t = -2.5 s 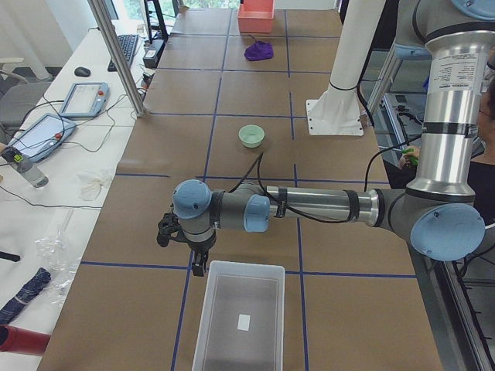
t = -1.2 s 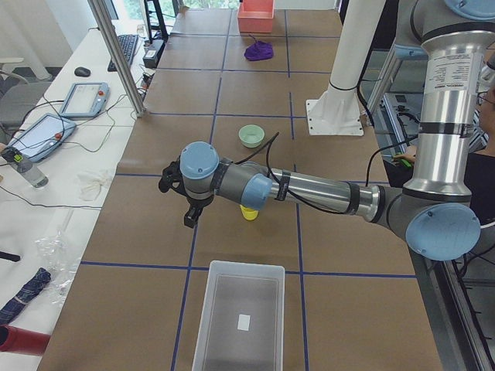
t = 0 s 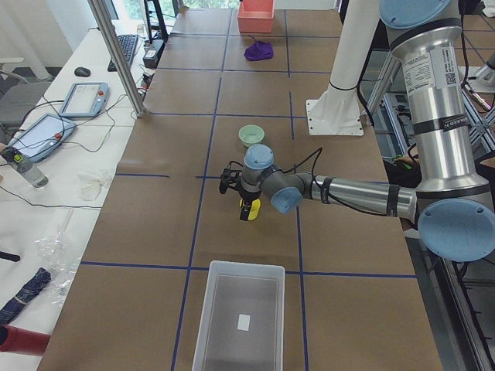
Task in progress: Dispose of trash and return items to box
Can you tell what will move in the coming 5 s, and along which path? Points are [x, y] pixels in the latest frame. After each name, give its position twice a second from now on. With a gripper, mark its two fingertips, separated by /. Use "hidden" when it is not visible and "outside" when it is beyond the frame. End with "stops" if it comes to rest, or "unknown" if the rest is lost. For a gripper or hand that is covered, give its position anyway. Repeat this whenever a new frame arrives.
yellow cup: [250, 208] [250, 208] [250, 206] [250, 203] [234, 194] [218, 184] [207, 187] [203, 204] [199, 222] [197, 247] [219, 278]
purple cloth: [259, 51] [259, 51] [259, 51] [259, 51] [259, 51] [259, 51] [259, 51] [259, 51] [259, 51] [257, 47] [257, 31]
robot's left gripper: [243, 218]/[247, 198] [246, 223]/[250, 205] [246, 222]/[248, 212] [248, 210]/[248, 209] [241, 196]/[241, 196] [211, 185]/[212, 184] [203, 190]/[203, 189] [196, 208]/[196, 207] [192, 231]/[192, 230] [189, 257]/[190, 256] [213, 290]/[214, 288]
robot's right gripper: [242, 3]/outside [241, 3]/outside [240, 6]/[240, 1] [240, 9]/[240, 5] [242, 17]/[243, 12] [247, 35]/[248, 29] [252, 50]/[253, 43] [257, 55]/[257, 48] [258, 54]/[258, 51] [256, 46]/[256, 45] [256, 28]/[256, 28]

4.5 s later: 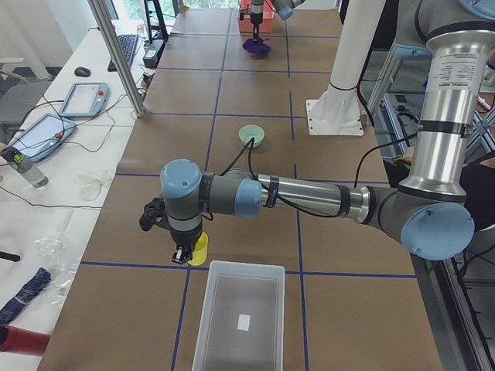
yellow cup: [196, 249] [221, 281] [230, 284] [237, 285] [243, 286] stops
purple cloth: [257, 46] [257, 30] [256, 21] [255, 12] [255, 4] [256, 2] [256, 2] [256, 2] [257, 2] [257, 9] [258, 15]
robot's left gripper: [190, 259]/[190, 258] [215, 291]/[216, 290] [229, 302]/[229, 301] [236, 293]/[236, 292] [239, 294]/[240, 292] [232, 298]/[242, 276] [223, 284]/[236, 260] [199, 256]/[212, 233] [185, 216]/[198, 195] [205, 186]/[213, 166] [229, 162]/[232, 143]
robot's right gripper: [256, 45]/[256, 44] [256, 27]/[256, 27] [253, 15]/[253, 15] [251, 2]/[251, 2] outside outside outside outside outside outside outside

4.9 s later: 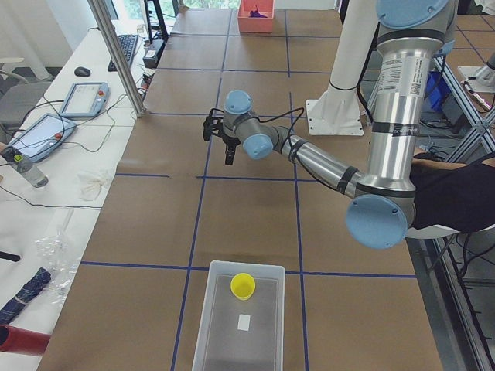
light green bowl: hidden hidden [252, 136] [254, 134] [253, 133] [241, 140] [228, 147] [219, 199] [210, 253] [219, 299] [227, 323]
robot's left gripper: [227, 164]/[230, 145] [246, 150]/[246, 132] [254, 152]/[253, 136] [257, 150]/[256, 141] [257, 141]/[257, 140] [243, 138]/[243, 137] [227, 159]/[227, 159] [207, 205]/[207, 204] [200, 272]/[200, 271] [218, 320]/[218, 319] [230, 349]/[230, 348]
robot's right gripper: outside outside outside [245, 2]/outside [245, 2]/outside [246, 3]/outside [246, 5]/outside [242, 7]/[244, 2] stops

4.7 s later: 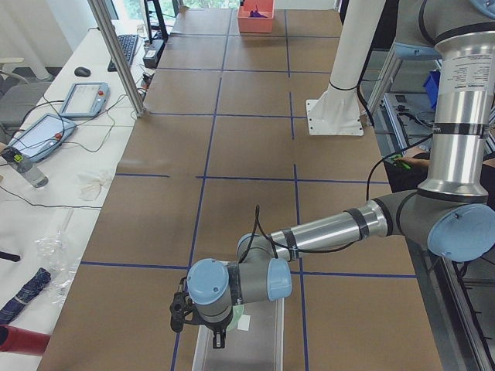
light green bowl: [224, 314] [229, 328] [233, 341] [236, 352] stops
robot's left gripper: [223, 331]/[223, 330] [234, 355]/[234, 354] [230, 361]/[230, 343] [193, 321]/[196, 288] [173, 278]/[182, 249] [187, 262]/[195, 236] [202, 266]/[211, 240] [204, 270]/[212, 242] stops

